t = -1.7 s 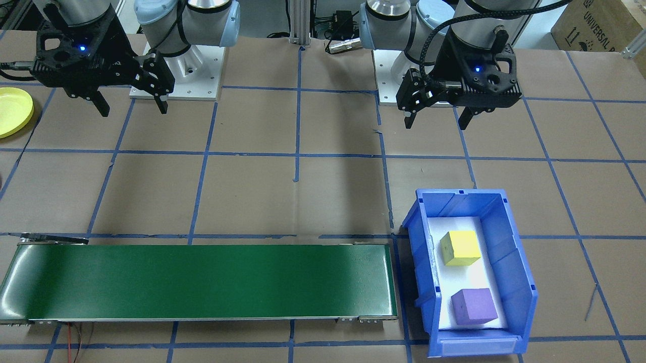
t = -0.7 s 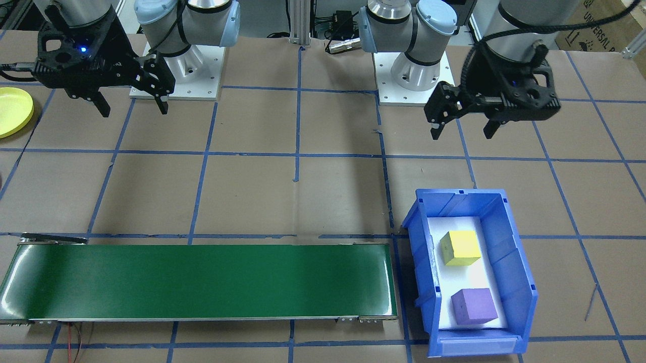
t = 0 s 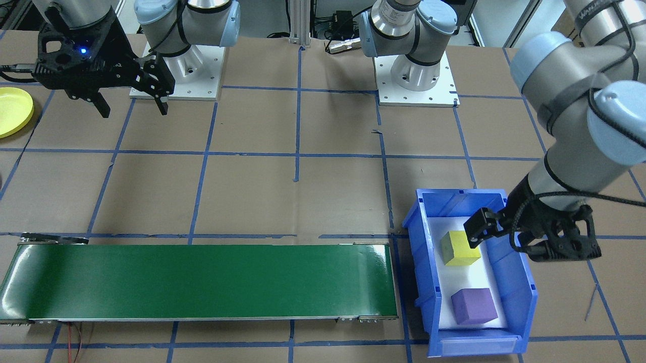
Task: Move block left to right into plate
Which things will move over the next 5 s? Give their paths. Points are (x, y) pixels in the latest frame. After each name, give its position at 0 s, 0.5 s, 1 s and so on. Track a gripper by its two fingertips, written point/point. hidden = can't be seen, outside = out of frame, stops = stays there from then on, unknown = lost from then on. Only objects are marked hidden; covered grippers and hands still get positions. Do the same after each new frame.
purple cube: (473, 306) (473, 306) (474, 305) (477, 305) (479, 305) (485, 294) (455, 283) (390, 284) (366, 281) (353, 277) (338, 274)
right gripper: (471, 247)/(524, 250) (464, 284)/(514, 287) (459, 311)/(506, 314) (461, 312)/(504, 314) (462, 314)/(503, 315) (466, 303)/(506, 304) (435, 290)/(475, 291) (370, 290)/(410, 291) (352, 279)/(394, 280) (343, 264)/(390, 266) (352, 252)/(401, 254)

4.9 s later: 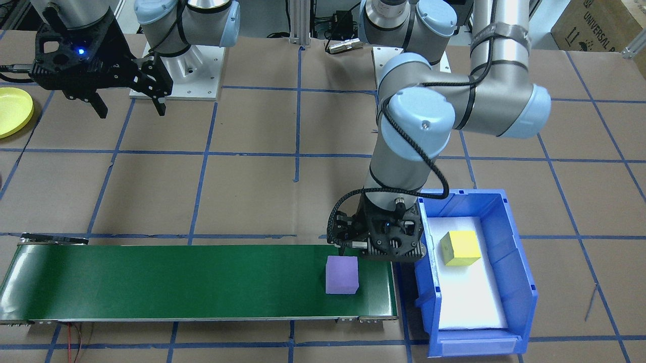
purple cube: (342, 274) (326, 274) (309, 274) (293, 275) (276, 275) (260, 275) (245, 275) (228, 275) (211, 275) (195, 276) (179, 276)
yellow cube: (460, 247) (460, 247) (460, 247) (460, 247) (460, 247) (460, 247) (460, 247) (472, 254) (468, 259) (414, 260) (360, 261)
left gripper: (103, 117)/(161, 115) (102, 117)/(161, 114) (103, 125)/(162, 122) (106, 154)/(162, 150) (109, 183)/(163, 178) (116, 217)/(167, 212) (128, 259)/(176, 256) (130, 265)/(178, 264) (133, 269)/(179, 271) (137, 273)/(182, 275) (141, 276)/(185, 279)
right gripper: (337, 253)/(387, 255) (401, 249)/(452, 252) (446, 247)/(497, 250) (444, 251)/(491, 253) (441, 256)/(485, 256) (440, 258)/(481, 258) (441, 259)/(481, 258) (451, 267)/(492, 265) (445, 273)/(489, 271) (390, 271)/(435, 270) (335, 268)/(381, 269)

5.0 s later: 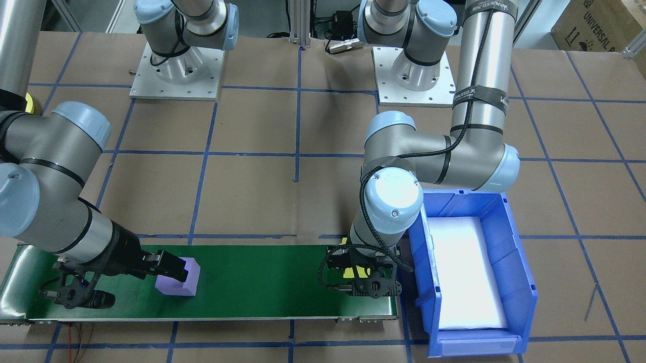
purple cube: (178, 276) (145, 274) (113, 271) (94, 269) hidden hidden hidden hidden hidden hidden hidden
yellow cube: (356, 261) (343, 262) (329, 263) (314, 263) (298, 263) (282, 264) (267, 264) (251, 264) (234, 265) (217, 265) (200, 265)
left gripper: (141, 276)/(185, 279) (114, 277)/(155, 278) (87, 279)/(126, 276) (71, 279)/(109, 275) outside outside outside outside outside outside outside
right gripper: (332, 268)/(378, 269) (334, 251)/(383, 251) (336, 233)/(388, 233) (353, 196)/(409, 196) (393, 131)/(450, 133) (409, 121)/(466, 123) stops

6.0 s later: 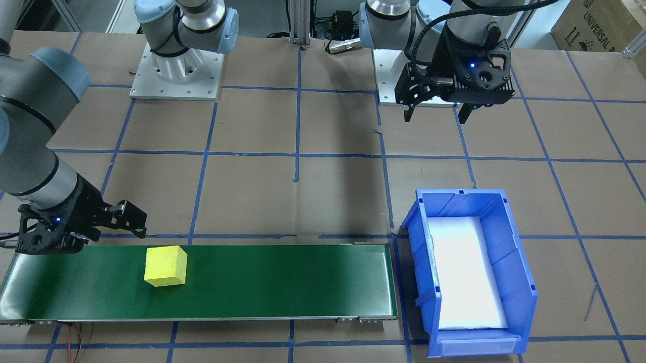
yellow cube: (166, 266) (150, 266) (134, 266) (122, 265) hidden hidden hidden hidden hidden hidden (0, 114)
left gripper: (94, 240)/(142, 237) (97, 251)/(145, 248) (101, 262)/(148, 260) (99, 267)/(147, 266) outside outside outside outside outside outside outside

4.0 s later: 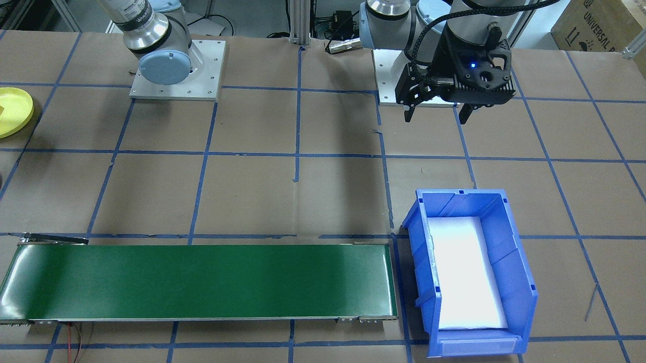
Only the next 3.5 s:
left gripper: outside outside outside outside outside (38, 113)/(95, 119) (91, 116)/(147, 120) (138, 119)/(193, 120)

